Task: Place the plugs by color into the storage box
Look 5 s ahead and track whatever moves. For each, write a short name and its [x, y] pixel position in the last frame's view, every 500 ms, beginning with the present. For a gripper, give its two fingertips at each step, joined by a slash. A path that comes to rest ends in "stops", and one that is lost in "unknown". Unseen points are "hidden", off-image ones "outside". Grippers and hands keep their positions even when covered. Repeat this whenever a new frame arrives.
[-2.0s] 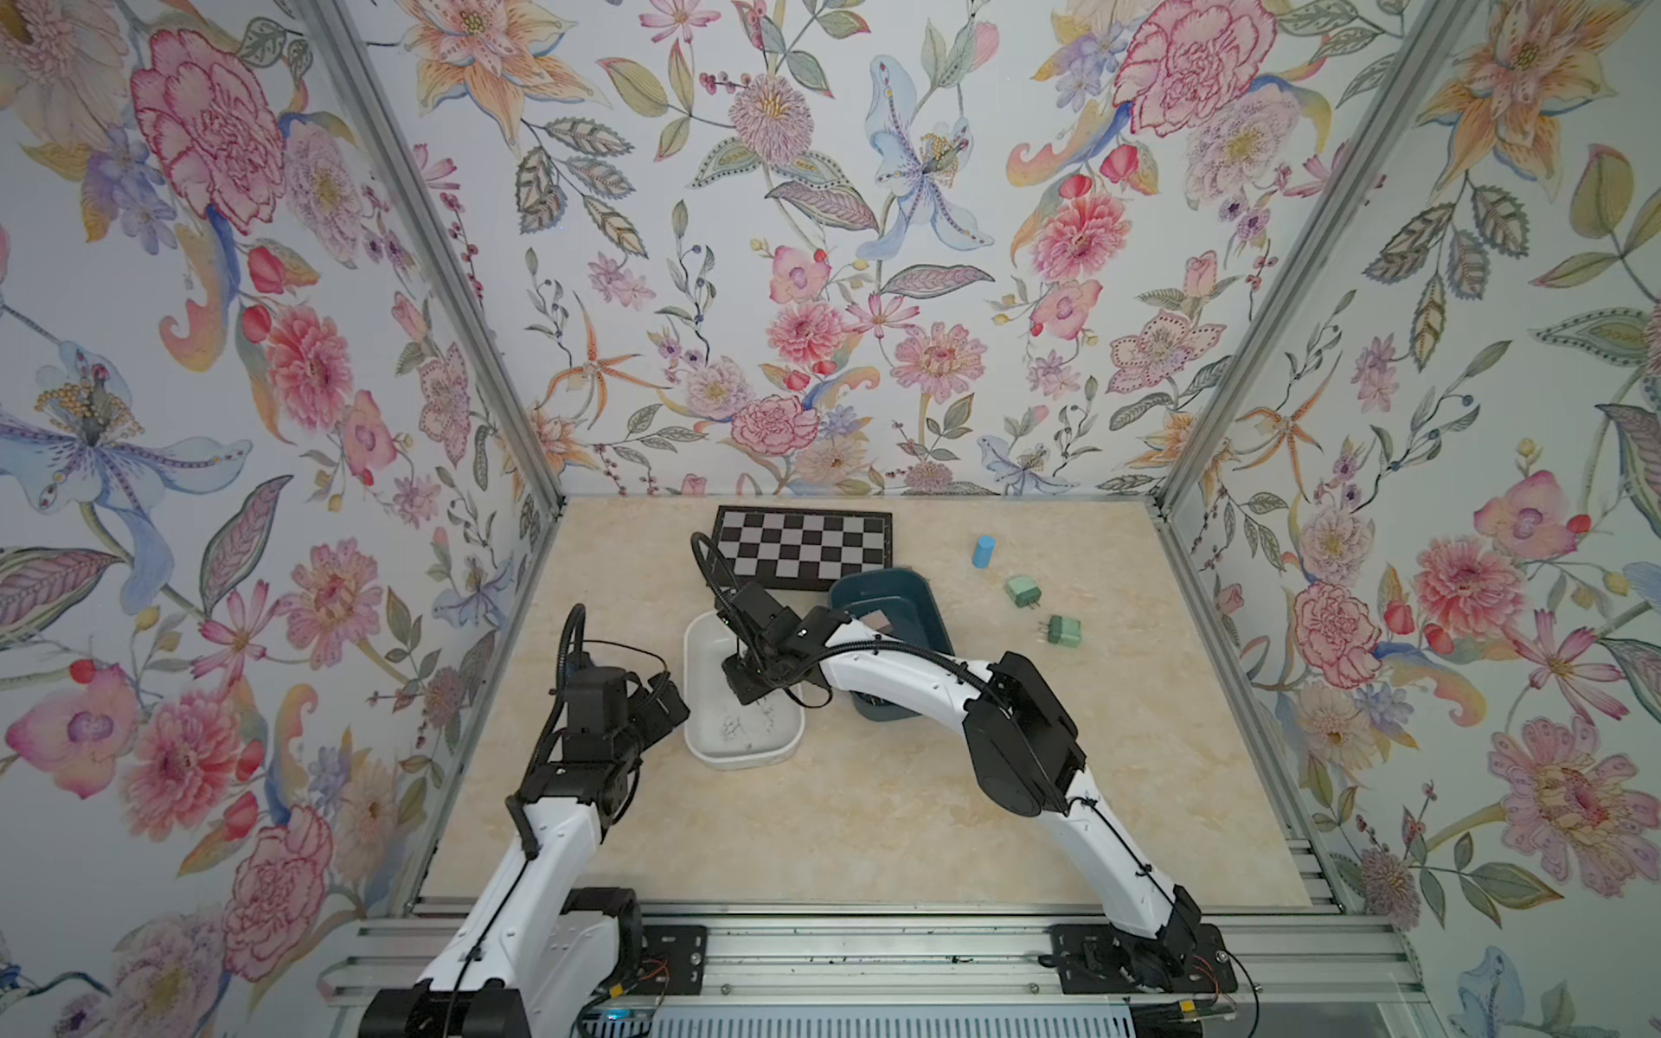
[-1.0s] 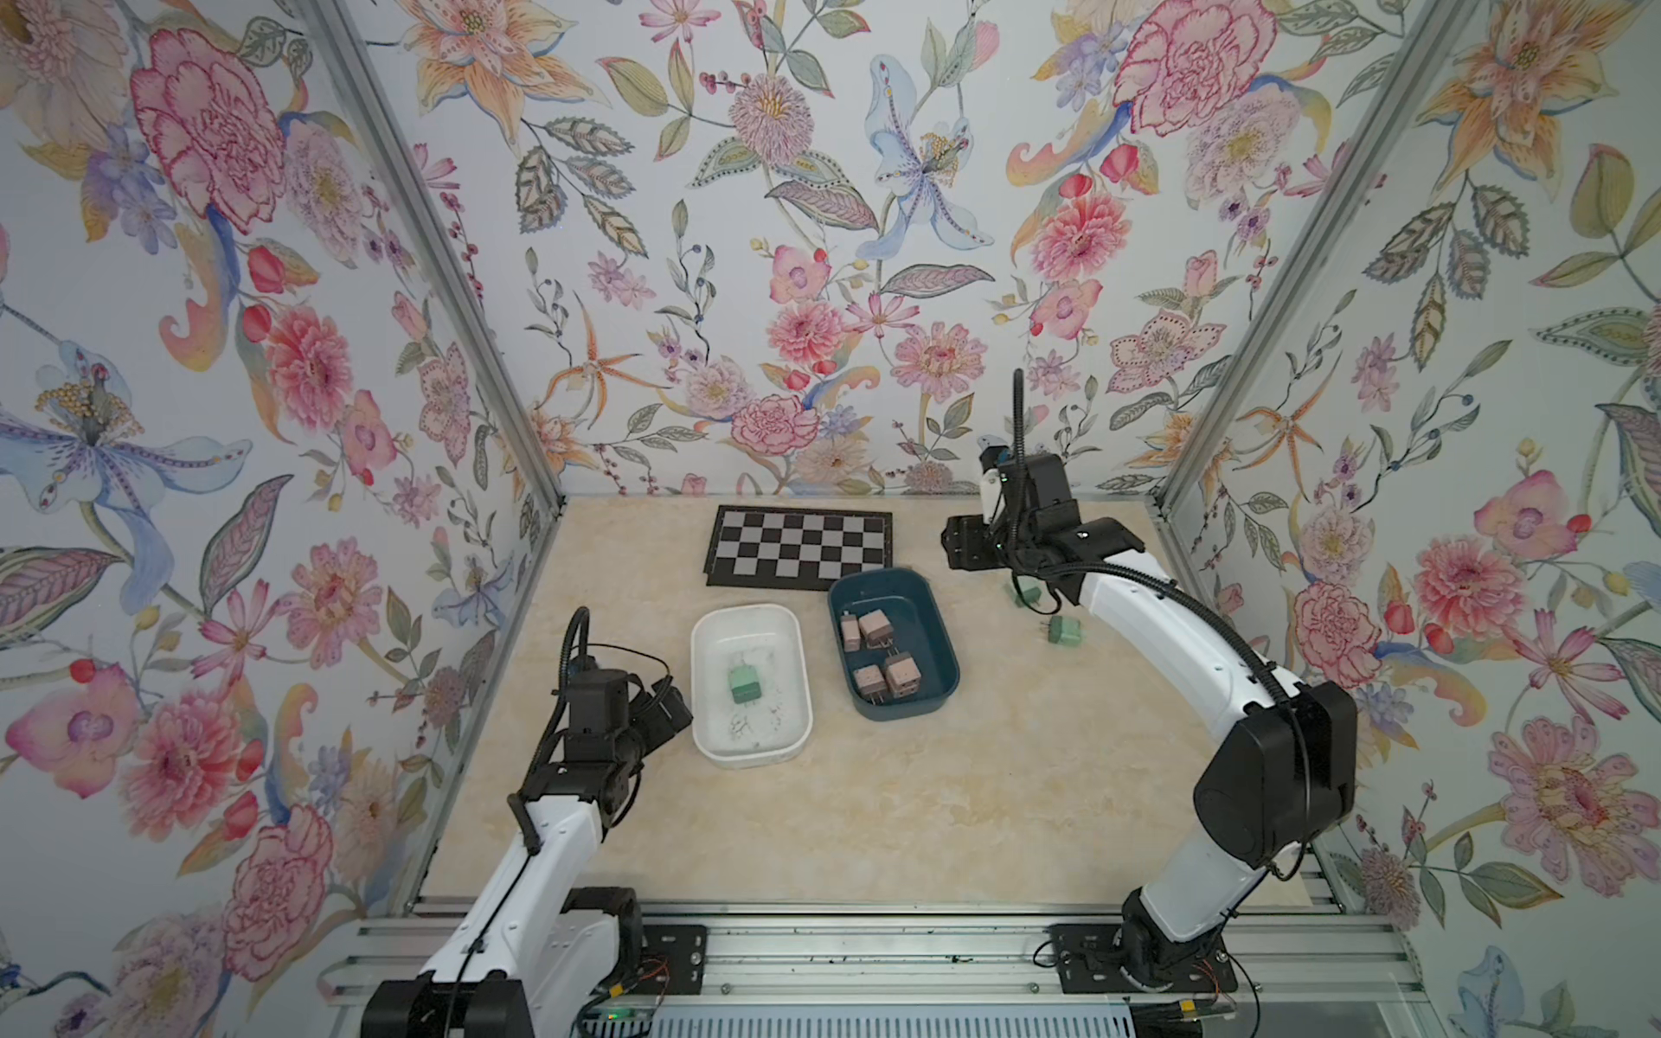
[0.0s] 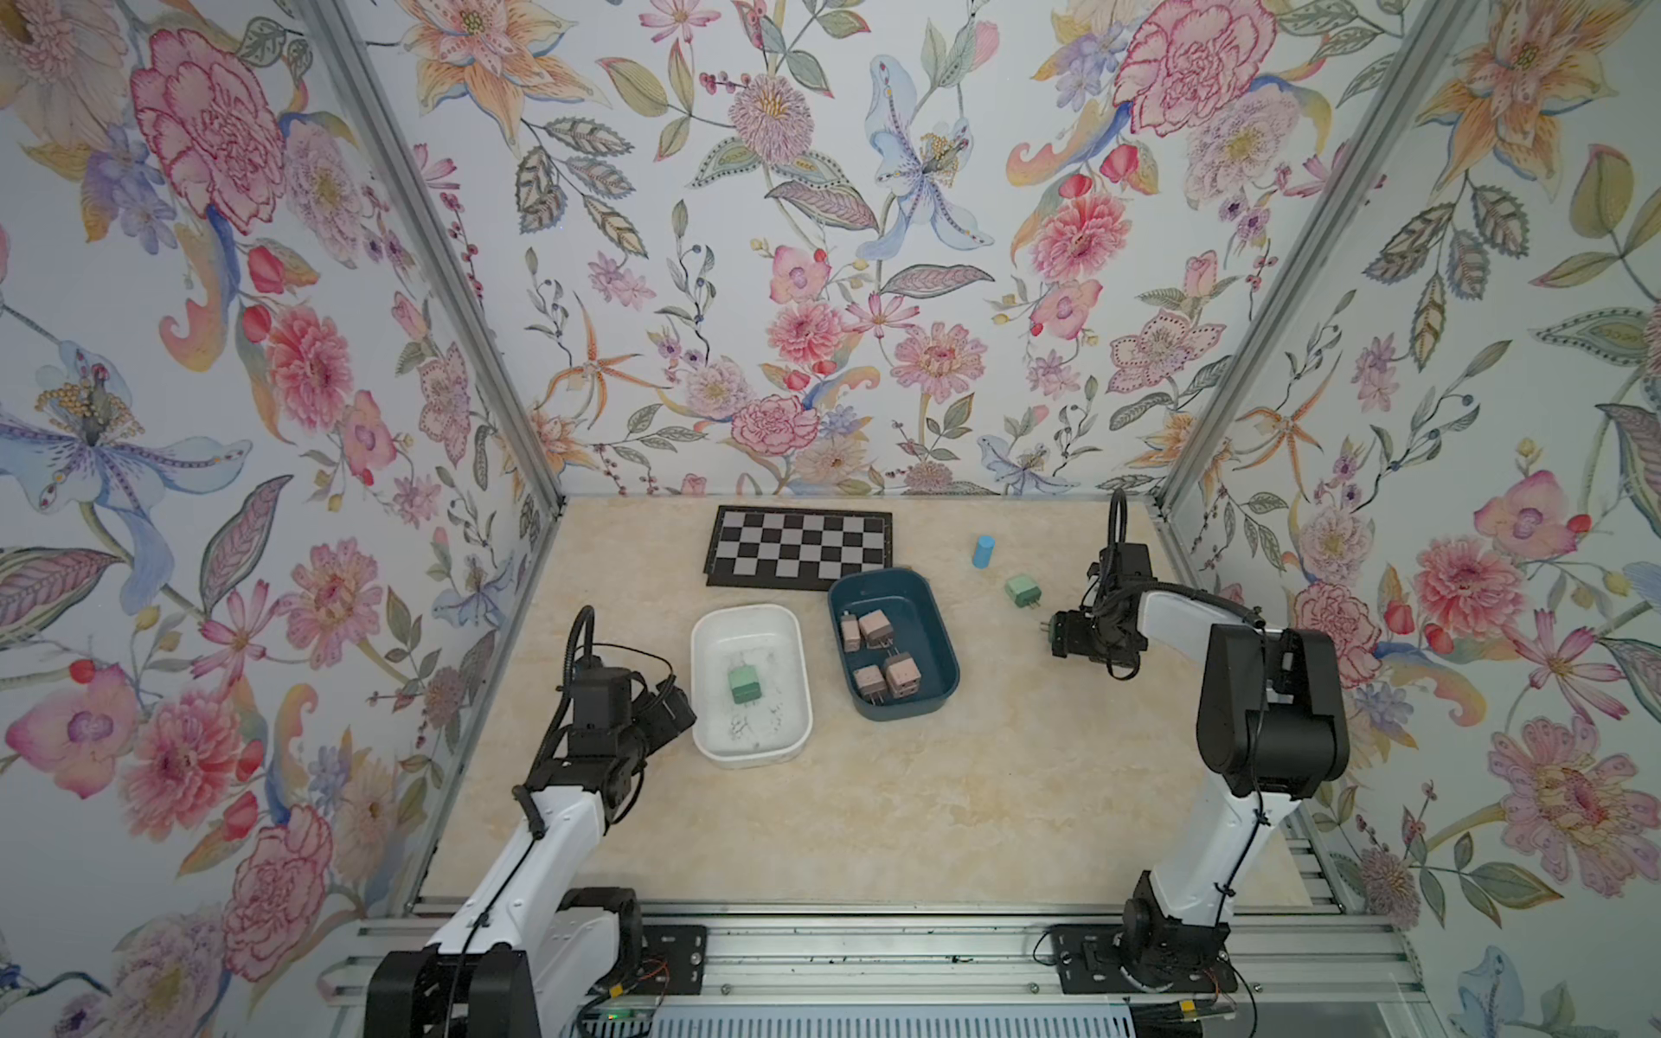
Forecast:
green plug: [1064, 631] hidden hidden hidden hidden hidden hidden [763, 729] stops
right gripper: [1051, 651]/[1054, 618] [1048, 623]/[1051, 589] [1048, 623]/[1051, 586] [888, 649]/[875, 615] [768, 711]/[753, 677] [753, 732]/[737, 698] [750, 744]/[732, 710] [765, 735]/[742, 696] [947, 596]/[948, 557] [997, 599]/[999, 563] [1008, 598]/[1011, 563]

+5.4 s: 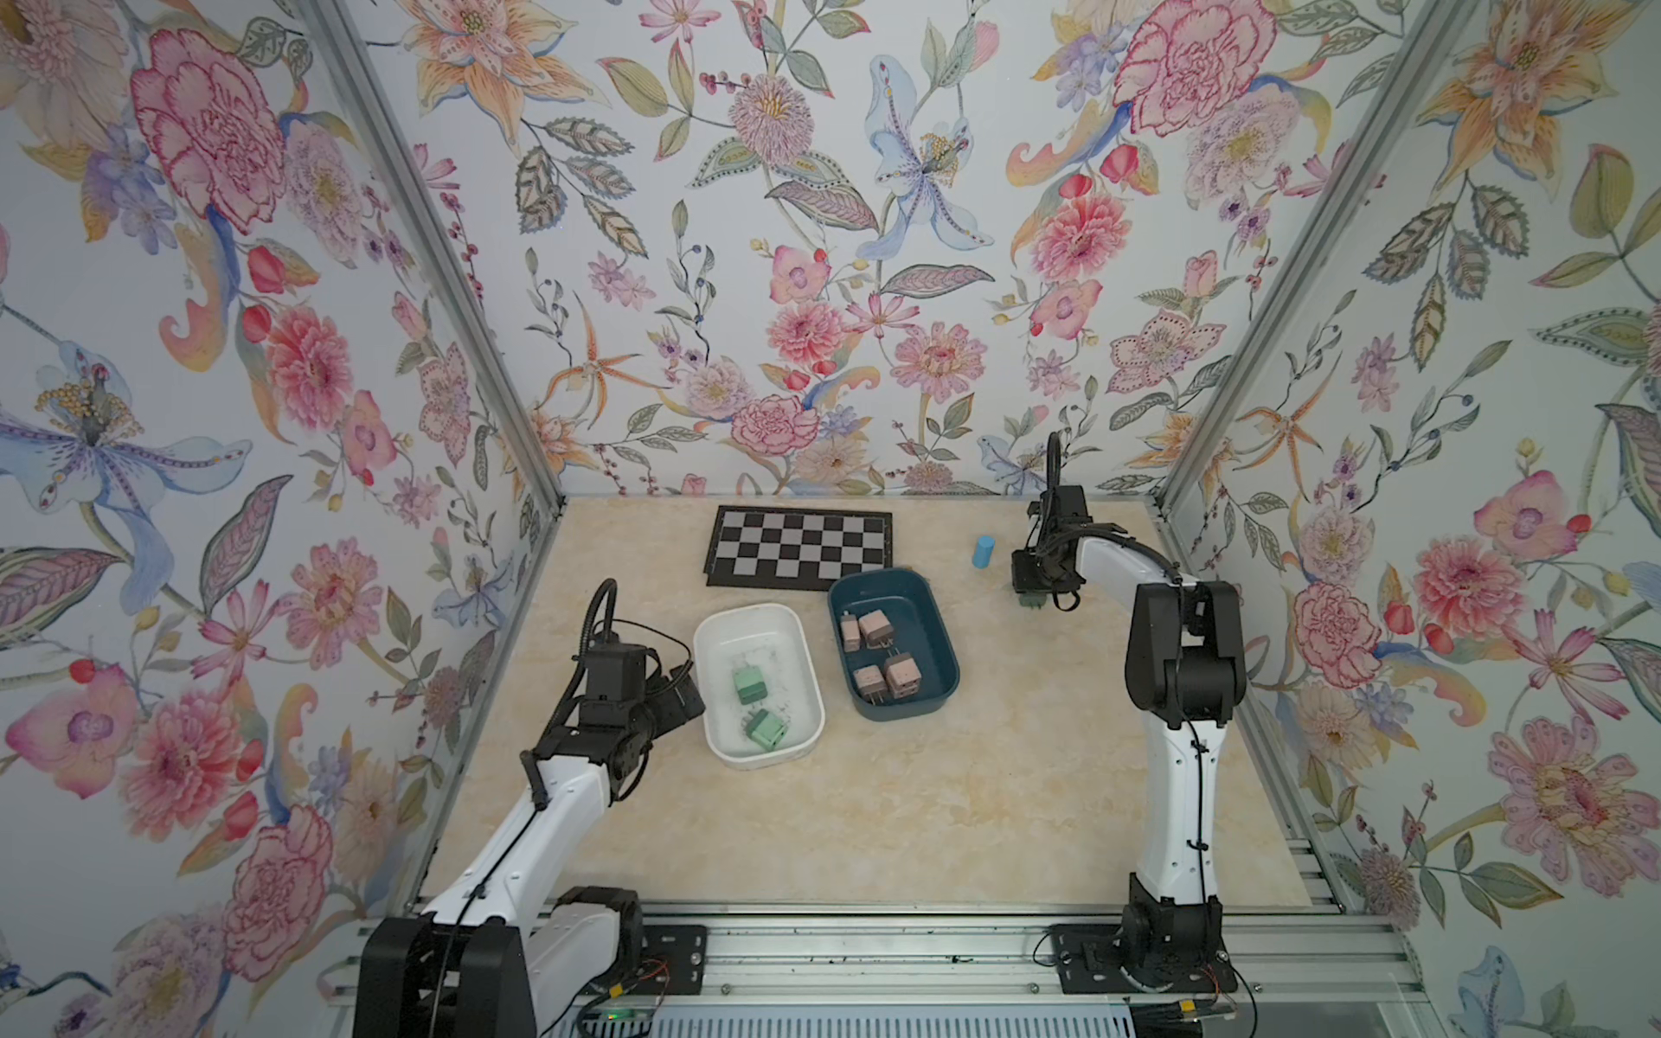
white storage tray: [758, 682] [758, 682] [758, 682] [758, 682] [760, 682] [765, 682] [769, 682] [770, 681] [771, 680] [797, 670] [826, 660]
teal storage tray: [893, 644] [893, 644] [893, 644] [893, 644] [893, 644] [893, 644] [893, 644] [893, 644] [893, 644] [913, 641] [936, 639]
green plug: [750, 685] [750, 685] [750, 685] [750, 685] [749, 686] [746, 689] [745, 690] hidden hidden hidden [797, 680]
green plug: [766, 729] [766, 729] [766, 729] [766, 729] [768, 729] [773, 727] [777, 727] [779, 727] [781, 727] [802, 717] [824, 707]
green plug: [1030, 594] hidden hidden hidden hidden hidden hidden hidden [768, 675] [794, 665] [821, 655]
left gripper: [688, 664]/[706, 708] [692, 663]/[708, 705] [691, 660]/[709, 702] [690, 659]/[709, 701] [690, 661]/[709, 703] [690, 665]/[709, 706] [697, 667]/[715, 708] [718, 665]/[735, 707] [738, 664]/[754, 706] [741, 630]/[756, 671] [742, 594]/[758, 633]
right gripper: [1017, 597]/[1020, 563] [957, 606]/[954, 571] [832, 646]/[820, 611] [766, 685]/[750, 652] [760, 694]/[744, 659] [763, 690]/[748, 654] [779, 679]/[765, 642] [820, 655]/[811, 615] [862, 630]/[856, 588] [936, 645]/[935, 605] [1012, 663]/[1017, 624]

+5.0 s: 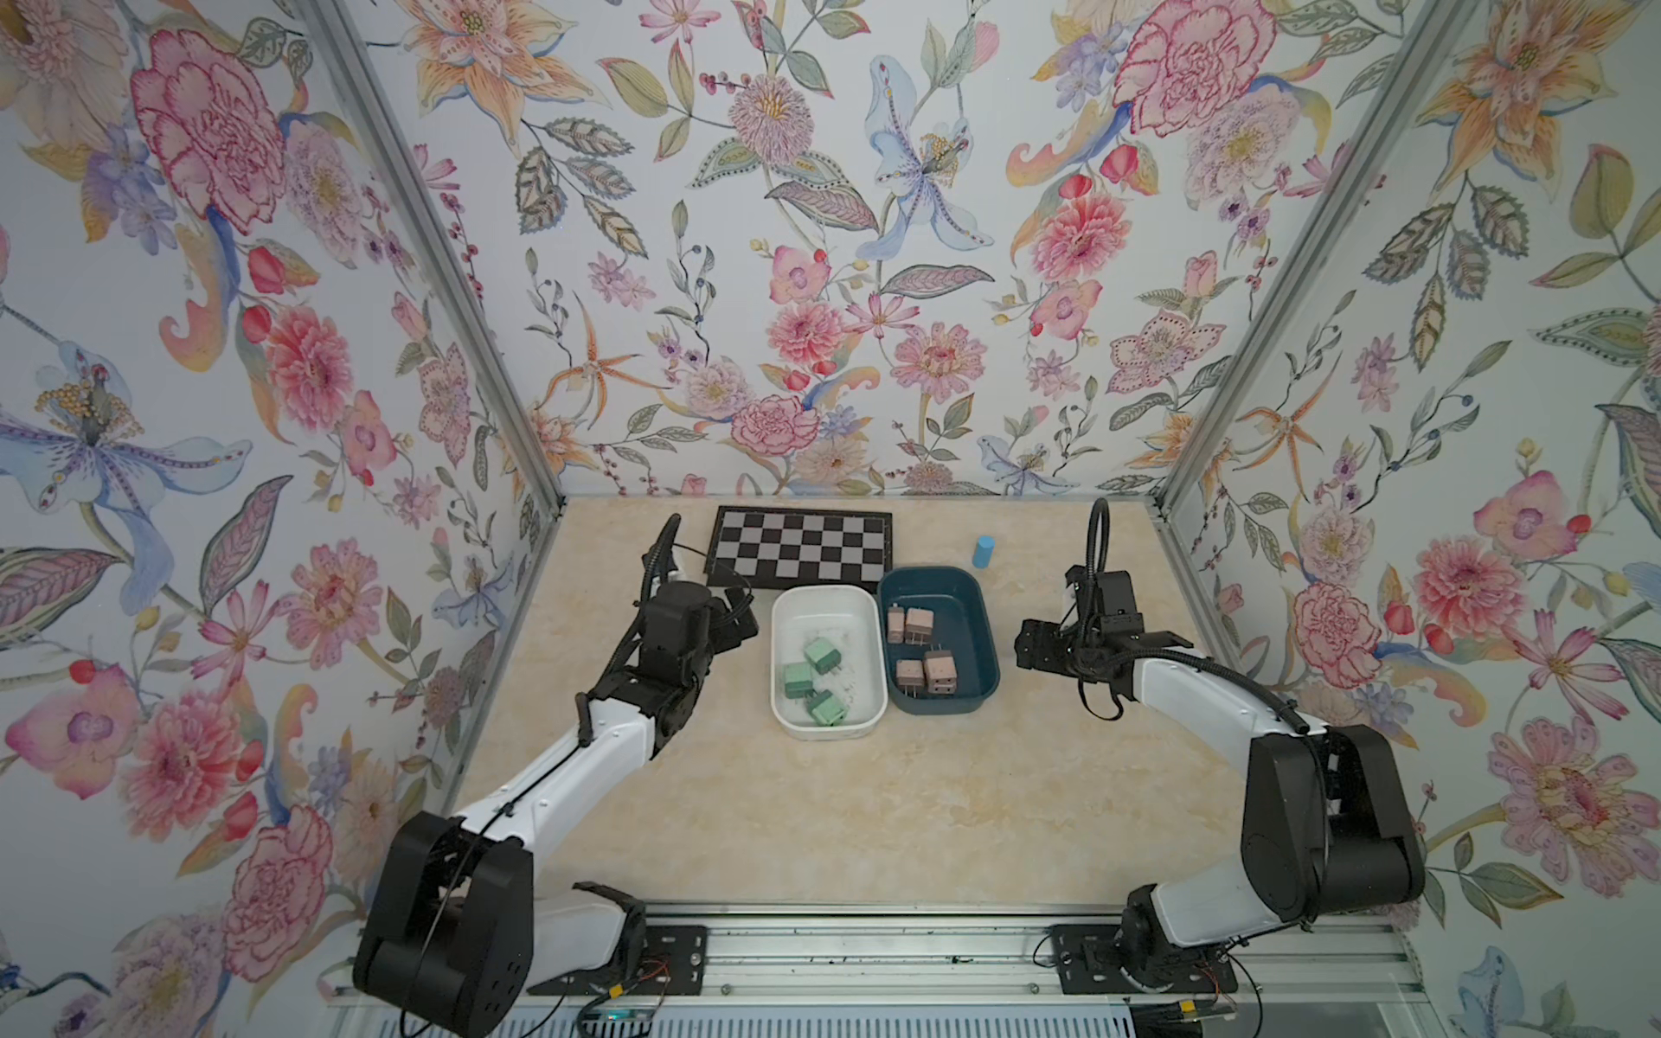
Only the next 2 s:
left gripper: [742, 592]/[758, 631] [576, 672]/[662, 654] [561, 670]/[641, 649] [575, 640]/[652, 630] [581, 636]/[657, 628]
right gripper: [1017, 664]/[1023, 625] [1046, 662]/[1051, 620] [1051, 664]/[1056, 625] [1049, 696]/[1057, 650] [1051, 690]/[1059, 644]

